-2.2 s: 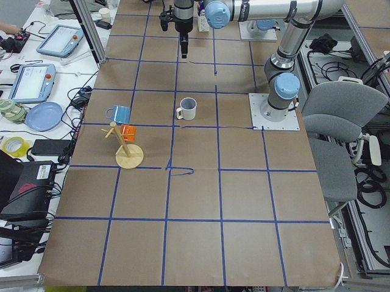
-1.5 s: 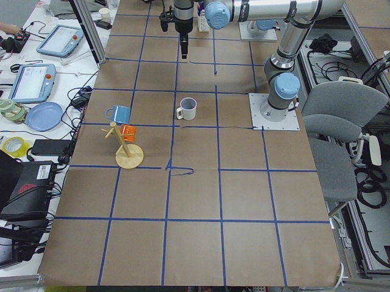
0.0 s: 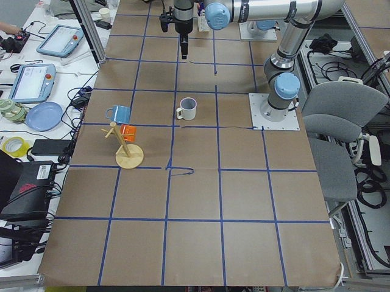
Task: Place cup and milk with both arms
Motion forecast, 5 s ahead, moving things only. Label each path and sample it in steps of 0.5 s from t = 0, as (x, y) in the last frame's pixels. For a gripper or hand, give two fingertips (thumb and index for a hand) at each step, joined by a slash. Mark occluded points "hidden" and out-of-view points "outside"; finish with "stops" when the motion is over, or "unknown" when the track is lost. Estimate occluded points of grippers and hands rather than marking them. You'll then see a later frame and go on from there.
white mug: (187, 109) (187, 109) (187, 109) (187, 109) (187, 109) (187, 109) (187, 109) (187, 109) (187, 109) (186, 109) (178, 101)
robot's left gripper: (185, 59)/(184, 47) (185, 59)/(184, 47) (184, 60)/(184, 47) (184, 65)/(182, 53) (180, 83)/(178, 70) (187, 102)/(185, 88) (192, 112)/(189, 99) (192, 117)/(190, 103) (192, 117)/(190, 108) (190, 113)/(190, 113) (185, 111)/(185, 110)

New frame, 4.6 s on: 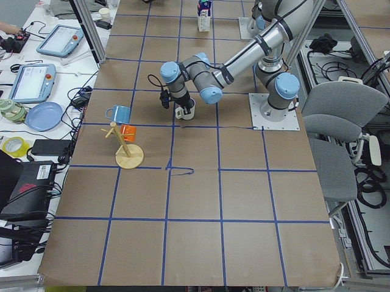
white mug: (186, 109) (176, 99) (167, 89) (162, 71) (165, 65) (168, 61) stops
robot's left gripper: (190, 113)/(189, 112) (184, 109)/(183, 109) (172, 89)/(172, 89) (169, 71)/(168, 70) (169, 58)/(168, 57) (173, 55)/(172, 55) (174, 57)/(174, 57) (177, 56)/(167, 51) (169, 59)/(161, 50) (163, 65)/(158, 55) (167, 65)/(162, 54)
robot's right gripper: outside outside outside outside outside outside outside outside outside outside (205, 8)/(203, 0)

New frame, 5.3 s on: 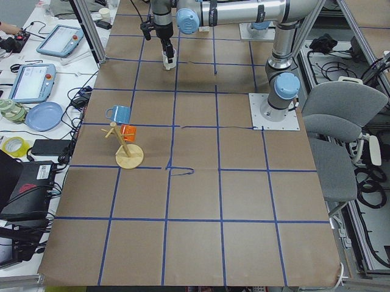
blue and white milk carton: (204, 16) hidden hidden hidden (168, 22) (169, 30) (170, 39) (170, 41) stops
human hand: (20, 32)/(25, 31) (20, 32)/(25, 31) (20, 32)/(25, 31) (20, 32)/(25, 31) (20, 32)/(25, 31) (20, 32)/(25, 31) (20, 32)/(25, 31) (20, 32)/(25, 31) (20, 32)/(25, 31) (19, 33)/(22, 33) (16, 34)/(18, 35)
robot's left gripper: (171, 63)/(166, 52) (173, 62)/(168, 51) (174, 60)/(169, 49) (172, 57)/(171, 44) (171, 55)/(172, 43) stops
robot's right gripper: (207, 9)/(205, 1) (208, 7)/(206, 3) (205, 4)/(204, 1) (191, 3)/(191, 0) (175, 12)/(175, 9) (174, 27)/(174, 23) (175, 35)/(176, 32) (175, 37)/(176, 31) (171, 31)/(172, 24) (171, 9)/(173, 1) outside

